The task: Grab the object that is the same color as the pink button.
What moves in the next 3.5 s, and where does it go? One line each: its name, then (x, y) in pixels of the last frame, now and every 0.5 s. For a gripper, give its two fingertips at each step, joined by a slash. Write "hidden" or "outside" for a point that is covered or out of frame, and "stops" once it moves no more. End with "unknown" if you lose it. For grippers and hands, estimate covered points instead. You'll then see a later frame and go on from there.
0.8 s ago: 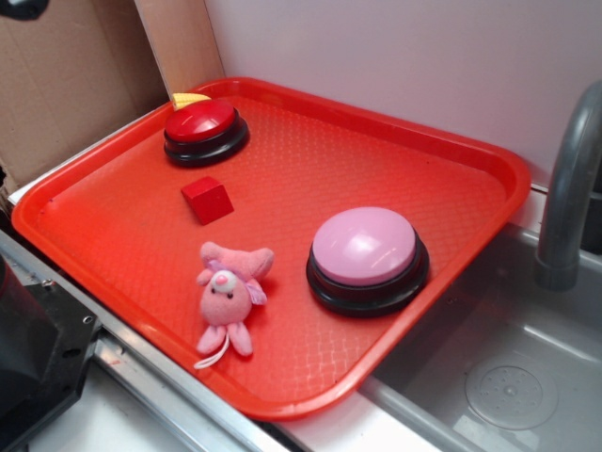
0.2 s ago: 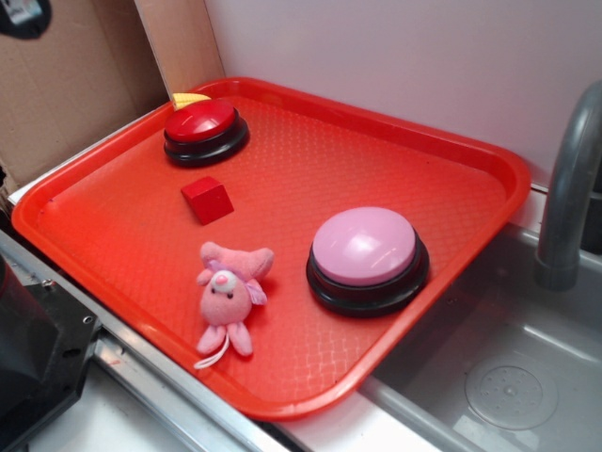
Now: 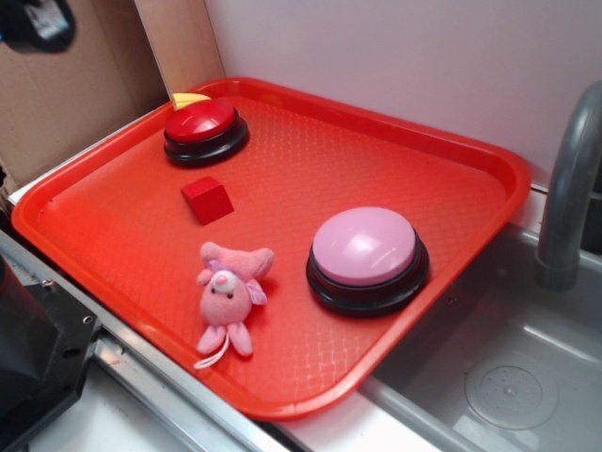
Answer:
pink plush bunny: (229, 295) (229, 295) (229, 295) (229, 295) (224, 291) (217, 287) (201, 209) (168, 82)
robot's right gripper: (8, 52)/(62, 54) (97, 155)/(176, 158) (169, 226)/(240, 231) (198, 277)/(263, 288) (200, 298)/(266, 310) (212, 304)/(257, 314) (202, 232)/(244, 239) (163, 98)/(202, 105)

